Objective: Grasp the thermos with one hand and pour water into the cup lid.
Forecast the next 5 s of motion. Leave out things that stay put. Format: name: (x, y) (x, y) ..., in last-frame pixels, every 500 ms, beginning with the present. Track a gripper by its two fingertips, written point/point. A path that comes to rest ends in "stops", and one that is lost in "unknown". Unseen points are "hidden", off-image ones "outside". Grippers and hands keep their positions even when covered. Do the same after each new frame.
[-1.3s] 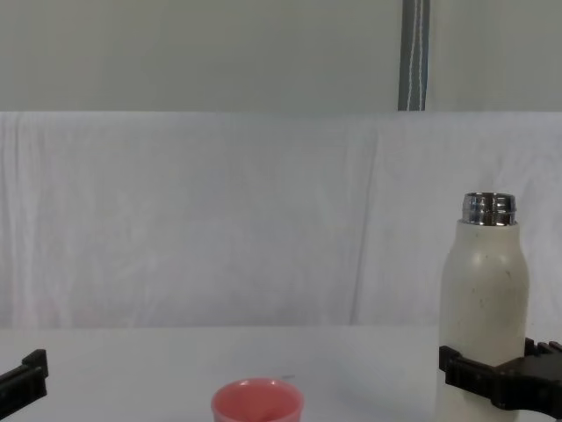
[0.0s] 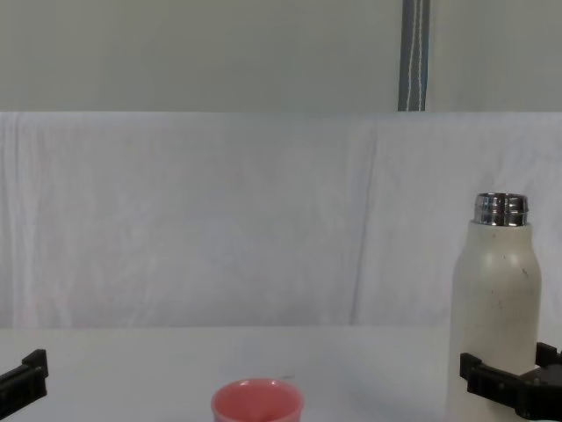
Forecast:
robot's right gripper: (461, 354)/(531, 348) (467, 364)/(537, 357) (478, 399)/(550, 390) (513, 412)/outside (527, 392)/outside (489, 371)/outside (455, 375)/(533, 349) (449, 379)/(528, 352) stops

